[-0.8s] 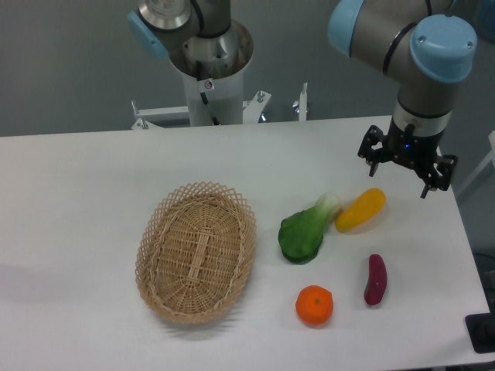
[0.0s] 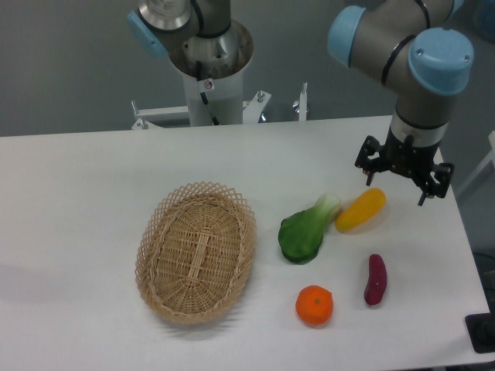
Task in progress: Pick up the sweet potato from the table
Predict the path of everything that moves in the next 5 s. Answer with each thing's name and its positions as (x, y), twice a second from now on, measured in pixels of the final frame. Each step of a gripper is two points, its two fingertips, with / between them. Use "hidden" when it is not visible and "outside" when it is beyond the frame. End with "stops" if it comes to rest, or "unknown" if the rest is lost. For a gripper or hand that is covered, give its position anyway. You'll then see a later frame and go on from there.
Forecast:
purple sweet potato: (376, 280) (376, 280) (376, 280) (376, 280) (376, 280) (375, 280) (374, 279) (376, 279) (382, 269) (377, 232) (363, 193)
gripper: (417, 198)/(370, 180) (422, 227)/(374, 216) (414, 280)/(368, 267) (406, 293)/(363, 278) (395, 296)/(353, 281) (391, 296)/(350, 281) (385, 295)/(358, 285) (378, 293)/(367, 290) (393, 288)/(382, 284) (379, 241)/(367, 237) (360, 197)/(348, 192)

